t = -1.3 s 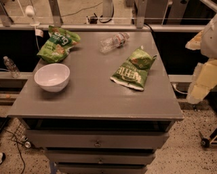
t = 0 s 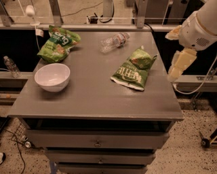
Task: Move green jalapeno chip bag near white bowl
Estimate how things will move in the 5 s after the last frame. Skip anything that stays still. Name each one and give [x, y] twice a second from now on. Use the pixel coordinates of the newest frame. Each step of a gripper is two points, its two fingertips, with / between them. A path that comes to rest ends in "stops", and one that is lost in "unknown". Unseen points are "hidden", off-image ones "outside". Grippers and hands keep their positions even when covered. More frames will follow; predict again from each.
green Kettle jalapeno chip bag: [134, 70] [134, 70] [134, 70] [133, 70] [131, 70] [130, 66] [124, 64] [115, 63] [105, 67] [96, 72] [86, 76]
robot gripper with yellow fingers: [166, 37]/[171, 80] [156, 37]/[155, 76] [149, 39]/[145, 74] [141, 48]/[140, 69] [138, 53]/[138, 60] [138, 48]/[137, 56] [131, 46]/[131, 54] [121, 45]/[121, 53] [108, 47]/[110, 55] [98, 52]/[99, 59] [86, 55]/[88, 63]

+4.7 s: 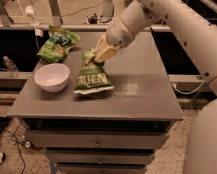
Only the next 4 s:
green Kettle jalapeno chip bag: [93, 73] [84, 78] [82, 81] stops
robot gripper with yellow fingers: [94, 53]/[96, 61] [84, 57]/[86, 65] [80, 60]/[82, 68] [79, 60]/[83, 70] [76, 56]/[85, 75] [74, 52]/[88, 80] [80, 49]/[95, 81] [95, 46]/[107, 79] [118, 44]/[127, 77]

